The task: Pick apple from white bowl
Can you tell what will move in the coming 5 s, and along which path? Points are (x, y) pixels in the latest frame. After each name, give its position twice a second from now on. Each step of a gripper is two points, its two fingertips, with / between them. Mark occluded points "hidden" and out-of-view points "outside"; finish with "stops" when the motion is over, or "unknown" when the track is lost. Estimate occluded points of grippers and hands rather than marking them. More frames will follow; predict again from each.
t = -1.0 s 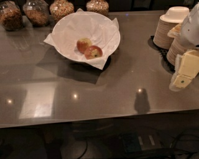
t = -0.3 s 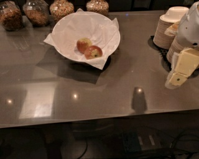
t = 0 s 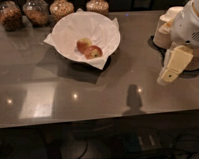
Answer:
robot gripper: (162, 83)/(160, 79) (139, 70)/(138, 66) (115, 56)/(115, 52) (102, 49)/(103, 46) (90, 47)/(91, 44) (89, 47)/(90, 44) (88, 50)/(89, 47) (88, 49)/(91, 43) (90, 49)/(93, 41) (87, 53)/(92, 43) (86, 56)/(91, 44)

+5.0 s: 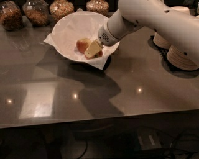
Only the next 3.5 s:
red apple: (93, 53) (93, 53) (94, 53) (94, 53) (94, 52) (93, 51) (92, 46) (93, 38)
robot gripper: (86, 56)/(91, 44) (83, 59)/(89, 46) (83, 59)/(89, 47) (85, 59)/(89, 48) (86, 59)/(90, 49) (85, 57)/(89, 48) (84, 52)/(88, 43) (85, 45)/(89, 36)

